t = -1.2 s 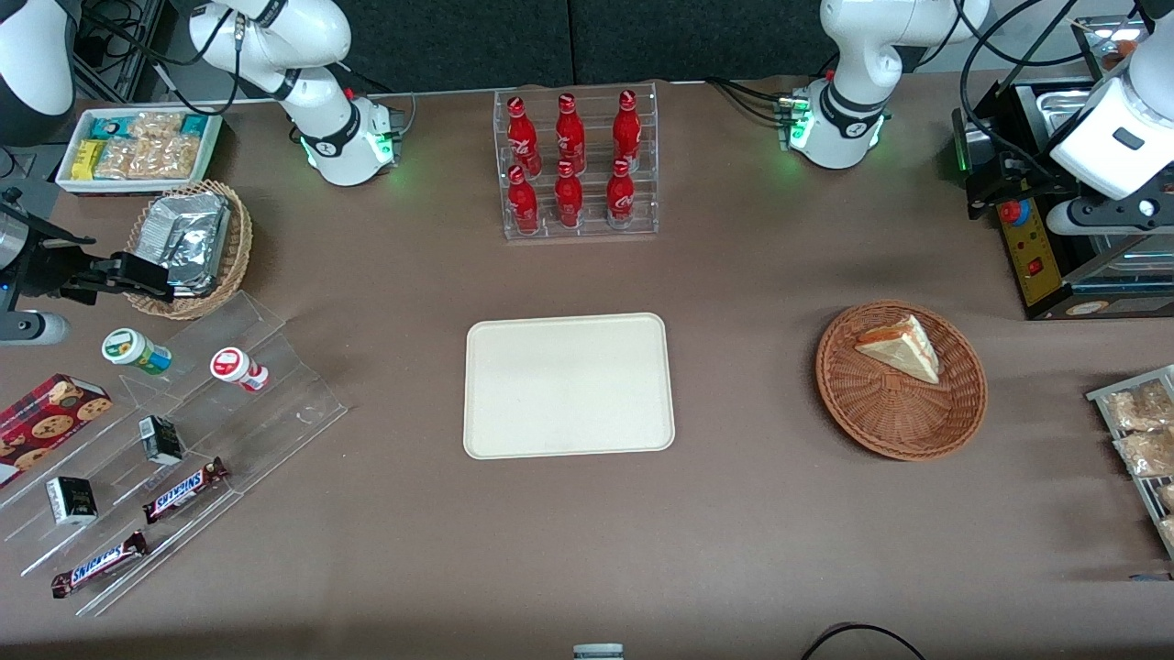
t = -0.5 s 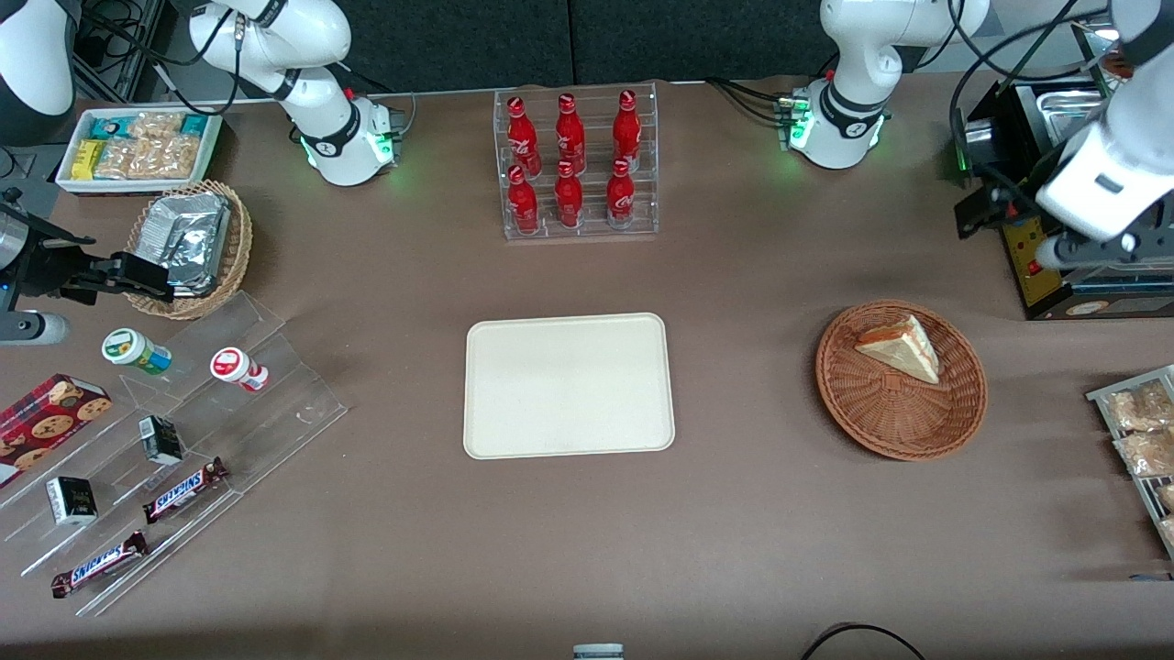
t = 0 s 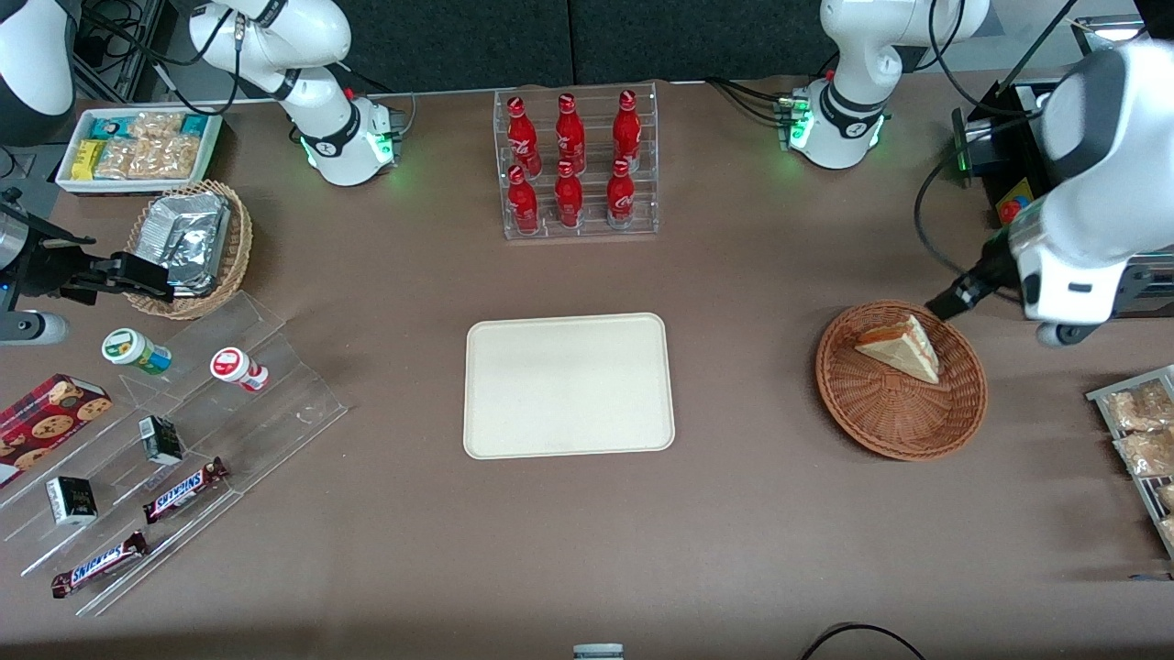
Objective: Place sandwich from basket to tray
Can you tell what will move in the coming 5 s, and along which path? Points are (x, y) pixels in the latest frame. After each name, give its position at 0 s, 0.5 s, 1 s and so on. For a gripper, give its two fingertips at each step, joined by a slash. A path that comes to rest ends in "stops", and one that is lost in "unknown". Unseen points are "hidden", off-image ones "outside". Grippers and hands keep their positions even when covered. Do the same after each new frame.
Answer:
triangular sandwich: (903, 346) (903, 346) (903, 346) (903, 346) (903, 346) (903, 349) (838, 345) (749, 339) (660, 332) (617, 352) (577, 374)
gripper: (931, 310)/(977, 271) (933, 335)/(958, 290) (937, 349)/(952, 303) (919, 361)/(935, 316) (892, 367)/(909, 325) (893, 357)/(902, 338) (869, 338)/(877, 328) (759, 309)/(769, 303) (642, 295)/(653, 291) (585, 328)/(594, 326) (572, 346)/(580, 346)

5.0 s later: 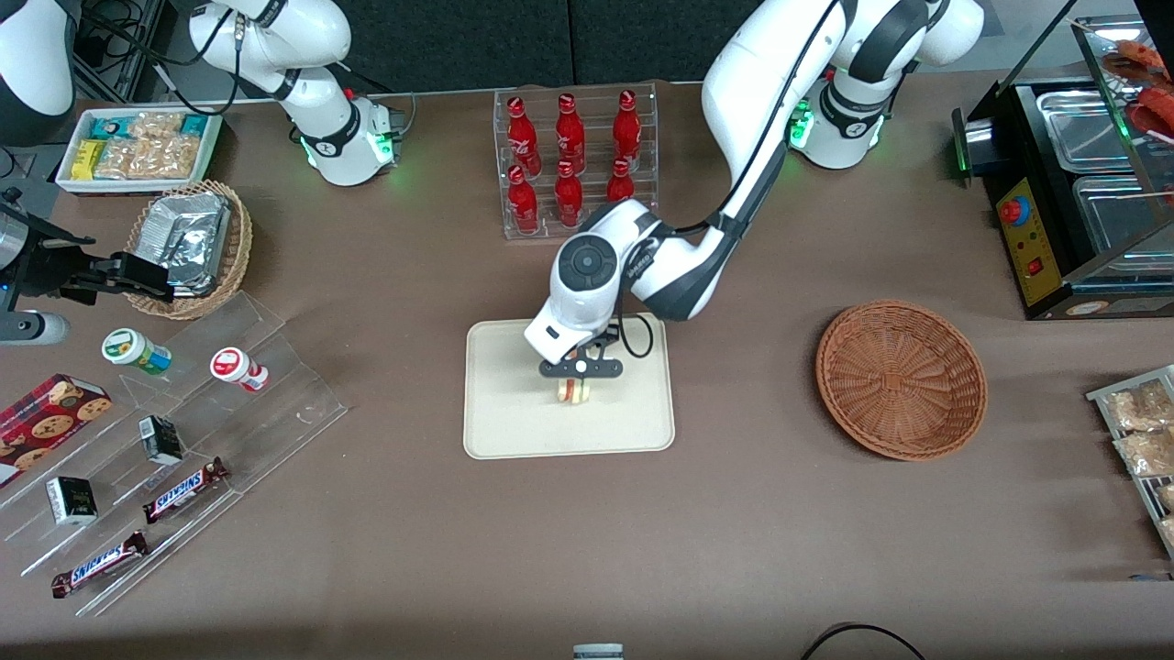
gripper: (572, 348)/(581, 348) (579, 369)/(587, 369) (577, 373)/(591, 373) (561, 362)/(612, 361) (650, 308)/(715, 304) (842, 269)/(913, 274) (926, 235)/(998, 240) (926, 240)/(998, 244) stops

